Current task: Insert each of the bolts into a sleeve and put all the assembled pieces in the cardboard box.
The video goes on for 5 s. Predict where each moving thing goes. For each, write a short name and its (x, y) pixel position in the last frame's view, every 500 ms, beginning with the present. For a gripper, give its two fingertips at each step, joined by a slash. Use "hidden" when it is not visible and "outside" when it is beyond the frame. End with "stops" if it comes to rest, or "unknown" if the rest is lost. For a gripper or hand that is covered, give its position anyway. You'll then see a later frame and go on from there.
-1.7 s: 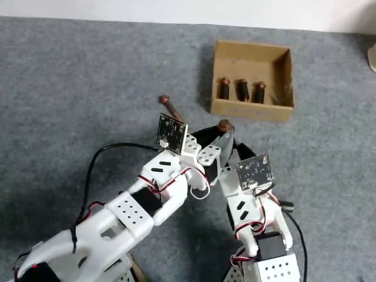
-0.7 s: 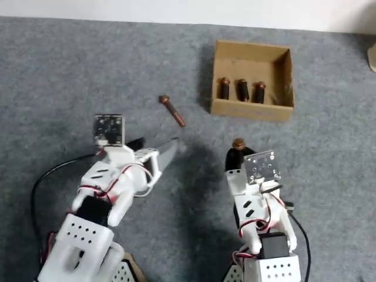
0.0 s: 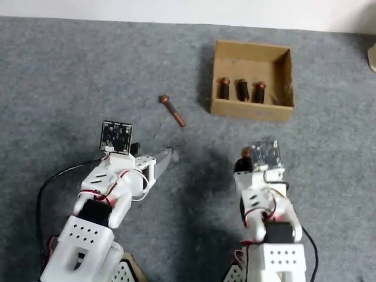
copper bolt: (246, 158) hidden (270, 93) (274, 81) (276, 75) (274, 86) (272, 93) stops
black sleeve: (245, 162) hidden hidden hidden hidden hidden (273, 96) stops
right gripper: (240, 161)/(252, 159) (254, 135)/(265, 134) (264, 107)/(274, 107) (269, 86)/(279, 87) (272, 80)/(283, 81) (272, 89)/(283, 90) (275, 94)/(288, 96) (283, 100)/(298, 103) (284, 118)/(301, 123) (278, 147)/(295, 153) (276, 164)/(290, 175)

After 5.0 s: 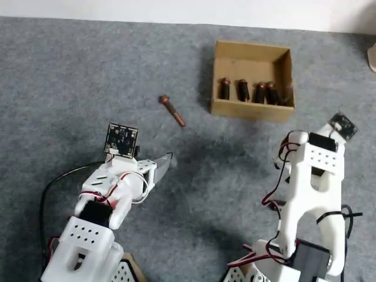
black sleeve: (281, 205) (281, 205) (281, 205) (281, 205) (273, 203) (273, 205) (262, 193) (248, 176) (239, 168) (243, 169) (248, 165)
left gripper: (139, 147)/(172, 153) (139, 147)/(172, 153) (139, 147)/(172, 153) (139, 147)/(172, 153) (135, 147)/(149, 148) (128, 145)/(141, 144) (129, 135)/(143, 132) (133, 122)/(147, 117) (139, 114)/(153, 106) (151, 113)/(166, 103) (160, 115)/(175, 105)
right gripper: (276, 164)/(290, 175) (278, 178)/(288, 191) (280, 191)/(286, 207) (280, 198)/(283, 212) (271, 197)/(276, 208) (270, 200)/(277, 210) (259, 188)/(267, 197) (246, 171)/(254, 180) (237, 163)/(245, 171) (241, 163)/(248, 172) (246, 159)/(253, 169)

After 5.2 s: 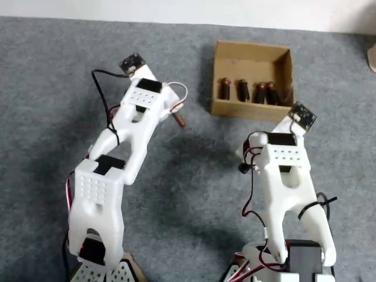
copper bolt: (172, 110) (172, 110) (172, 110) (167, 115) (157, 118) (158, 110) (165, 107) (173, 104) (182, 103) (197, 108) (206, 114)
black sleeve: (248, 165) (248, 165) (248, 165) (248, 166) (250, 153) (232, 161) (229, 156) (226, 151) (220, 148) (217, 149) (217, 150)
left gripper: (160, 115)/(175, 105) (159, 113)/(173, 104) (162, 112)/(172, 105) (161, 110)/(167, 107) (151, 113)/(158, 110) (153, 104)/(161, 103) (161, 102)/(169, 101) (170, 99)/(177, 99) (179, 99)/(187, 99) (194, 107)/(204, 107) (203, 111)/(213, 111)
right gripper: (246, 159)/(253, 169) (246, 159)/(253, 169) (246, 159)/(253, 169) (247, 160)/(254, 169) (246, 157)/(254, 149) (226, 158)/(239, 157) (223, 152)/(235, 150) (219, 146)/(232, 144) (214, 144)/(226, 141) (211, 145)/(224, 141) (210, 145)/(223, 141)

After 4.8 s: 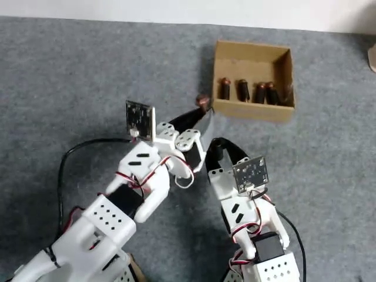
copper bolt: (204, 112) (208, 116) (210, 120) (210, 124) (217, 133) (226, 143) (234, 153) (245, 114) (252, 81) (254, 80) (257, 80)
black sleeve: (217, 149) (216, 150) (214, 151) (212, 153) (218, 154) (226, 155) (234, 157) (244, 119) hidden hidden hidden
left gripper: (201, 110)/(211, 110) (205, 113)/(215, 113) (207, 117)/(217, 117) (206, 122)/(216, 122) (195, 128)/(216, 130) (182, 133)/(215, 138) (169, 138)/(214, 146) (165, 136)/(212, 145) stops
right gripper: (211, 145)/(224, 141) (210, 146)/(222, 142) (208, 147)/(221, 143) (206, 148)/(218, 145) (212, 151)/(225, 147) (220, 153)/(233, 150) (228, 156)/(241, 153) (238, 118)/(250, 117) (246, 86)/(257, 85) (249, 84)/(259, 84) (250, 85)/(261, 87)

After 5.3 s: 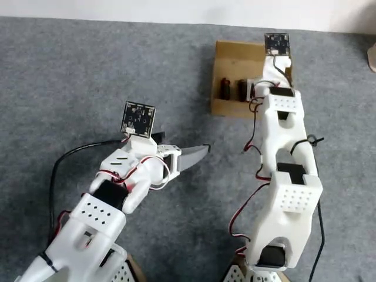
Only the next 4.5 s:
copper bolt in black sleeve: (243, 90) (233, 90) stops
left gripper: (164, 135)/(209, 146) (164, 135)/(209, 146) (163, 136)/(206, 147) (113, 138)/(152, 138) (88, 155)/(125, 153) (90, 168)/(111, 166) (93, 180)/(108, 180) (96, 193)/(106, 194) stops
right gripper: (247, 90)/(261, 91) (243, 92)/(263, 94) (246, 119)/(266, 120) (244, 151)/(264, 152) (242, 173)/(262, 175) (240, 187)/(260, 189) (241, 192)/(258, 194) (242, 197)/(257, 199) stops

